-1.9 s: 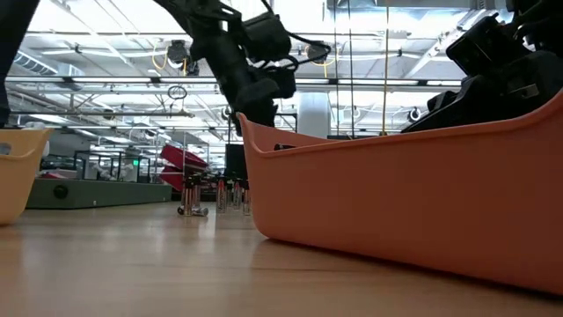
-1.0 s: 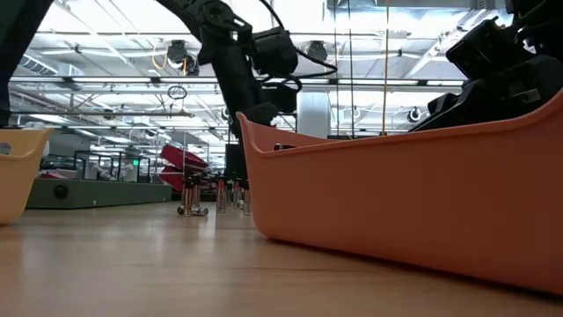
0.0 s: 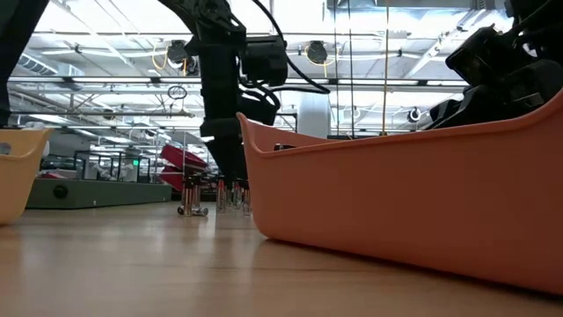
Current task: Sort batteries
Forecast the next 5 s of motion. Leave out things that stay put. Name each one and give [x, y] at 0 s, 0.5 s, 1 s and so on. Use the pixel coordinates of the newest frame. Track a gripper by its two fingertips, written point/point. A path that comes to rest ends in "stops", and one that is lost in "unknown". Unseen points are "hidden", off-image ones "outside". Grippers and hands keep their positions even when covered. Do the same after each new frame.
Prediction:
yellow plastic bin: [2, 175] [2, 175] [2, 175] [2, 175] [2, 175] [2, 175] [4, 176] [6, 177] [13, 178] [30, 173] [38, 169]
robot's left gripper: [230, 179]/[230, 182] [231, 180]/[233, 182] [238, 179]/[241, 181] [239, 194]/[241, 197] [240, 196]/[241, 197] [260, 138]/[261, 138] [74, 102]/[72, 96] outside [24, 168]/[21, 166] [77, 164]/[75, 166] [43, 161]/[38, 158]
robot's right gripper: [416, 142]/[409, 144] [416, 142]/[409, 144] [416, 142]/[409, 144] [416, 142]/[409, 144] [416, 142]/[409, 144] [414, 141]/[408, 143] [410, 140]/[404, 141] [408, 132]/[402, 134] stops

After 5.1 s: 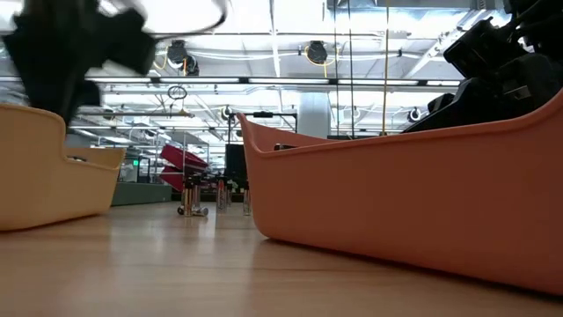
silver battery with red band: [229, 194] [229, 194] [229, 194] [229, 194] [229, 194] [223, 188] [193, 157] [164, 127] [140, 102] hidden hidden
robot's left gripper: [58, 142]/[52, 134] [206, 101]/[203, 96] [229, 125]/[231, 125] [229, 143]/[232, 143] [231, 174]/[236, 175] [231, 180]/[236, 180] [230, 196]/[235, 197] [238, 163]/[239, 163] [131, 94]/[131, 91] [95, 110]/[94, 107] [57, 181]/[55, 180]
robot's right gripper: [408, 132]/[402, 134] [407, 133]/[402, 136] [407, 142]/[403, 144] [403, 163]/[404, 164] [398, 154]/[400, 154] [405, 162]/[407, 162] [405, 162]/[407, 162] [404, 161]/[406, 161] [404, 161]/[405, 160] stops

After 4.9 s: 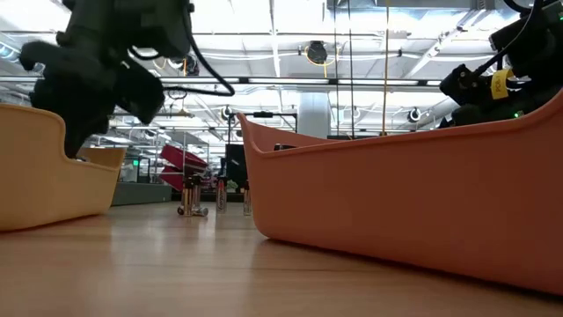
silver and black battery: [196, 195] [196, 195] [196, 195] [196, 195] [196, 195] [196, 195] [195, 160] [134, 120] hidden hidden hidden
robot's left gripper: [53, 177]/[51, 176] [63, 178]/[62, 175] [190, 139]/[191, 137] [196, 168]/[194, 169] [204, 184]/[202, 186] [200, 190]/[199, 192] [197, 185]/[196, 186] [128, 109]/[128, 106] [52, 132]/[50, 127] [64, 128]/[66, 120] [158, 116]/[162, 107]

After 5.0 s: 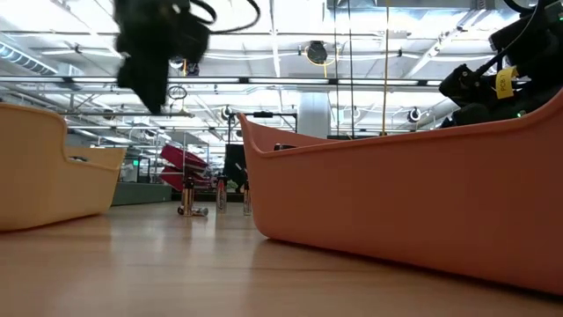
robot's left gripper: [158, 116]/[162, 107] [223, 164]/[221, 161] [239, 161]/[236, 163] [262, 154]/[263, 153] [269, 171]/[272, 170] [264, 189]/[267, 189] [264, 189]/[266, 189] [261, 185]/[262, 185] [184, 108]/[185, 104] [68, 99]/[68, 93] [46, 149]/[46, 141]

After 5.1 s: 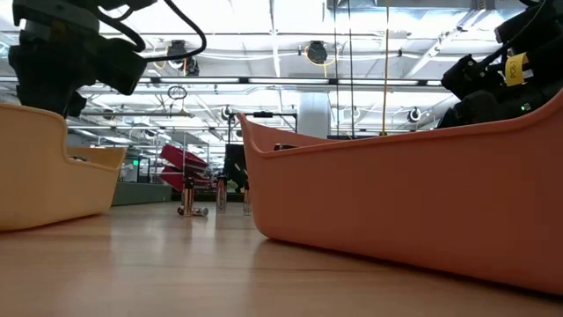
robot's left gripper: [46, 150]/[46, 140] [155, 99]/[158, 81] [258, 139]/[263, 133] [284, 164]/[290, 161] [272, 194]/[281, 196] [262, 212]/[263, 213] [266, 193]/[267, 194] [207, 107]/[206, 107] [32, 147]/[26, 144] [157, 102]/[150, 104] [213, 117]/[214, 115]
robot's right gripper: [401, 150]/[401, 151] [401, 151]/[401, 152] [404, 158]/[403, 158] [406, 167]/[406, 167] [406, 168]/[406, 167] [405, 165]/[404, 165] [403, 161]/[403, 161] [414, 154]/[414, 157] [408, 118]/[410, 122] [394, 150]/[397, 151] [378, 111]/[382, 114]

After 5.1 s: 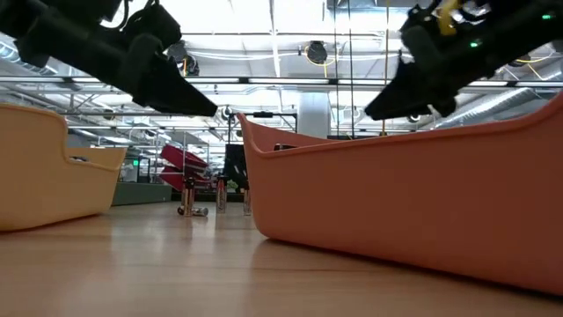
orange plastic bin: [422, 194] [422, 194] [422, 194] [422, 194] [422, 194] [422, 194] [422, 194] [422, 194] [422, 194] [442, 173] [473, 168]
robot's left gripper: [215, 113]/[216, 110] [218, 89]/[217, 86] [233, 79]/[229, 76] [229, 68]/[226, 61] [230, 76]/[229, 69] [235, 96]/[237, 89] [237, 107]/[238, 101] [231, 92]/[229, 89] [225, 77]/[222, 70] [240, 91]/[238, 84] [242, 94]/[241, 88]
robot's right gripper: [368, 110]/[373, 115] [371, 135]/[375, 137] [381, 148]/[382, 149] [379, 172]/[382, 173] [355, 177]/[359, 178] [354, 208]/[357, 207] [384, 171]/[384, 171] [398, 86]/[396, 88] [404, 89]/[392, 110] [384, 119]/[376, 136] [445, 198]/[439, 191]

